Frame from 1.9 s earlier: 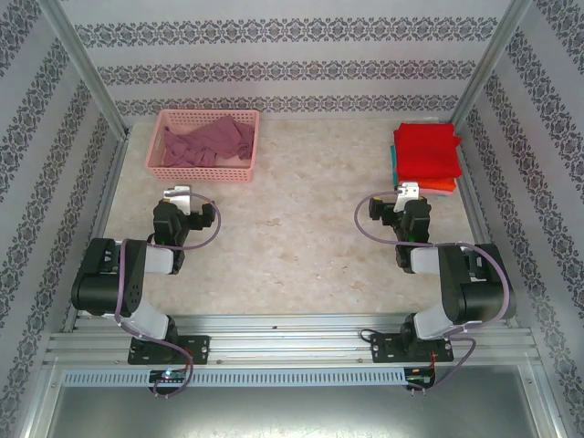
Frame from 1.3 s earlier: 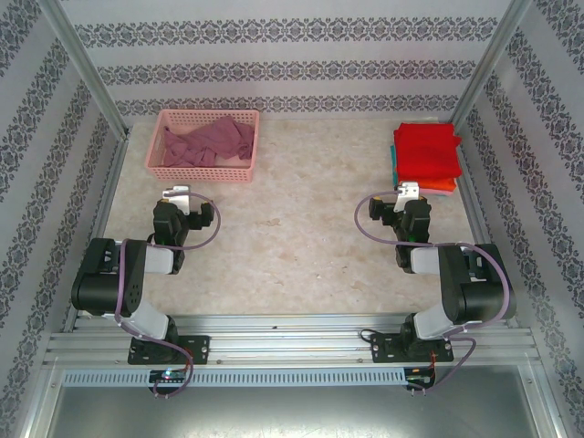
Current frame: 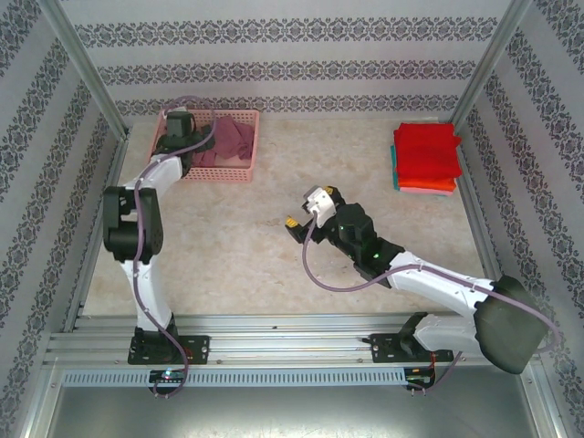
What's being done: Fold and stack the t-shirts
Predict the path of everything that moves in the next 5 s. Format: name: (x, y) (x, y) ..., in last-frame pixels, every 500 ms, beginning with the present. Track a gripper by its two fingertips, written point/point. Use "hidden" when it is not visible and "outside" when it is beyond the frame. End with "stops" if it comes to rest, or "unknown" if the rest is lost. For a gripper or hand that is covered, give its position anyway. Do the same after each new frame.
mauve t-shirt: (210, 143) (210, 143) (211, 145) (186, 148) (178, 149) (170, 129) (240, 114) (295, 187) (304, 206) stops
pink plastic basket: (203, 145) (203, 145) (203, 145) (175, 148) (165, 151) stops
robot's left gripper: (174, 141)/(203, 133) (191, 147)/(214, 143) (193, 154)/(195, 154) (161, 159)/(163, 158) (151, 158)/(152, 157) (148, 107)/(149, 107) (216, 80)/(217, 80) (228, 178)/(259, 176) (218, 209)/(236, 202) (234, 221)/(240, 216) (237, 225)/(241, 221)
robot's right gripper: (290, 216)/(317, 193) (290, 218)/(317, 196) (291, 218)/(318, 196) (291, 220)/(318, 198) (290, 223)/(316, 201) (290, 222)/(316, 202) (288, 222)/(316, 202) (297, 224)/(326, 206) (319, 218)/(349, 217) (322, 221)/(351, 224) (321, 225)/(350, 229)

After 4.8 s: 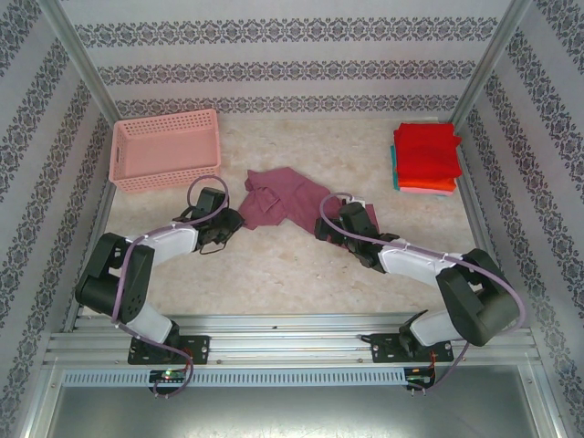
mauve t-shirt: (304, 206) (304, 206) (304, 206) (304, 206) (303, 206) (301, 205) (297, 203) (289, 202) (289, 192) (290, 178) (286, 166)
robot's left gripper: (235, 226)/(239, 221) (240, 227)/(243, 222) (243, 223)/(245, 220) (243, 220)/(243, 220) (241, 217)/(241, 217) (238, 210)/(238, 210) (231, 209)/(231, 209) (213, 203)/(213, 203) (160, 149)/(160, 149) (163, 138)/(163, 138) (154, 76)/(154, 76)
robot's right gripper: (322, 224)/(350, 228) (321, 225)/(350, 229) (322, 224)/(351, 229) (364, 232)/(389, 243) (355, 241)/(372, 244) (364, 235)/(367, 236) (348, 239)/(366, 243) (355, 219)/(355, 219) (407, 155)/(407, 155) (400, 141)/(400, 141) (394, 59)/(394, 59)

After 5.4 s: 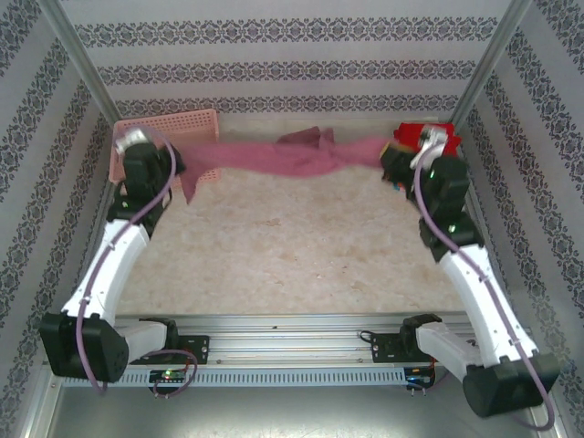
mauve t-shirt: (283, 157) (283, 177) (284, 190) (284, 190) (283, 195) (281, 202) (280, 208) stops
robot's left gripper: (165, 150)/(169, 148) (172, 223)/(198, 205) (185, 218)/(212, 202) (176, 229)/(202, 211) (178, 232)/(203, 213) (182, 235)/(205, 214) (206, 225)/(228, 208) (243, 216)/(261, 208) (250, 220)/(267, 214) (261, 208)/(280, 204) (267, 218)/(269, 218)
robot's right gripper: (387, 144)/(389, 145) (354, 221)/(376, 226) (283, 197)/(303, 191) (261, 205)/(271, 201) (264, 212)/(264, 212) (269, 243)/(269, 243) (260, 258)/(273, 244) (292, 227)/(311, 220) (309, 217)/(329, 214) stops

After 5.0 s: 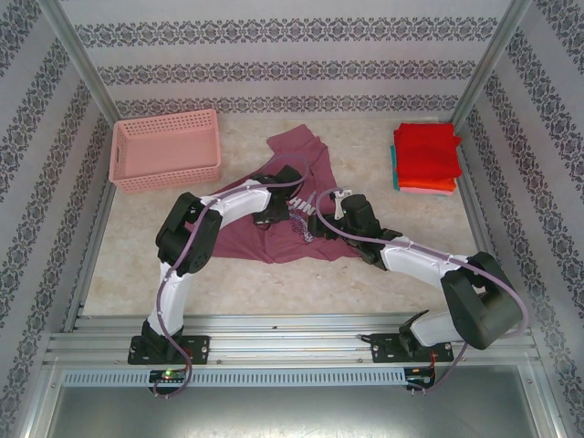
mauve t-shirt: (280, 209) (266, 223) (257, 232) (265, 227) (276, 219) (283, 214) (302, 201) (303, 203) stops
robot's left gripper: (267, 218)/(269, 217) (241, 216)/(241, 216) (228, 234)/(239, 230) (225, 235)/(246, 228) (231, 232)/(247, 225) (240, 221)/(240, 221) (225, 236)/(225, 235) (223, 263)/(223, 263) stops
robot's right gripper: (311, 218)/(332, 216) (293, 197)/(312, 195) (266, 197)/(281, 195) (288, 193)/(292, 193) (309, 185)/(311, 185) (312, 184)/(314, 184) (356, 175)/(356, 175) (361, 177)/(361, 177) (350, 176)/(366, 181) (326, 214)/(339, 211) (365, 212)/(365, 212)

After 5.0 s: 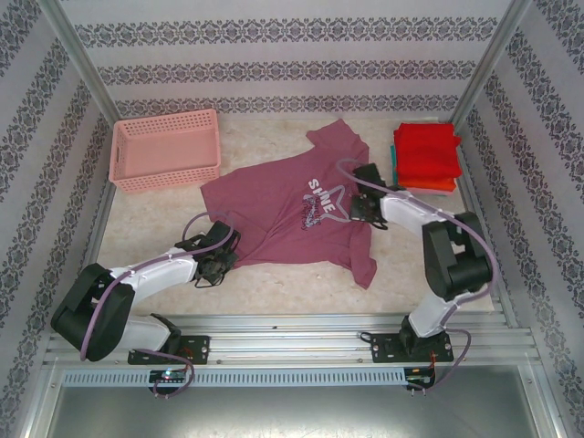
mauve t-shirt: (301, 207) (305, 208) (309, 208) (311, 209) (312, 209) (313, 209) (313, 210) (313, 210) (314, 211) (312, 206) (309, 206)
robot's left gripper: (225, 263)/(225, 263) (225, 263)/(225, 263) (225, 263)/(225, 263) (225, 263)/(225, 263) (225, 263)/(225, 263) (225, 263)/(225, 263) (224, 262)/(224, 262) (224, 262)/(224, 262) (224, 262)/(224, 262) (215, 250)/(215, 250) (198, 228)/(198, 228)
robot's right gripper: (364, 212)/(364, 212) (398, 226)/(403, 229) (365, 227)/(388, 237) (383, 245)/(396, 254) (392, 246)/(407, 259) (380, 255)/(383, 257) (396, 260)/(397, 261) (403, 259)/(409, 266) (384, 259)/(392, 267) (394, 246)/(394, 246) (396, 220)/(396, 220)

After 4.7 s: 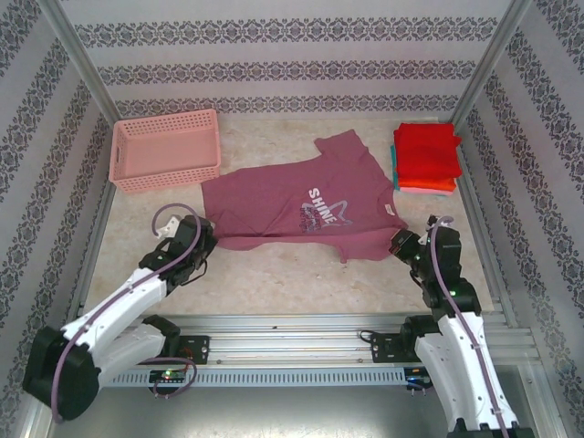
mauve t-shirt: (310, 203) (309, 208) (308, 212) (308, 214) (308, 214) (308, 214) (306, 206) (303, 195) (301, 166) (303, 143) (302, 174)
robot's left gripper: (206, 238)/(206, 238) (197, 227)/(198, 227) (187, 263)/(206, 242) (214, 226)/(234, 212) (218, 231)/(235, 225) (222, 239)/(225, 237) (211, 245)/(211, 245) (211, 223)/(211, 223) (215, 118)/(215, 118) (181, 48)/(182, 48) (196, 199)/(196, 199)
robot's right gripper: (398, 234)/(398, 234) (389, 212)/(389, 212) (384, 230)/(384, 230) (382, 233)/(382, 233) (383, 235)/(383, 235) (381, 235)/(381, 235) (386, 241)/(386, 241) (376, 232)/(376, 232) (365, 107)/(365, 107) (407, 23)/(407, 23) (379, 204)/(379, 204)

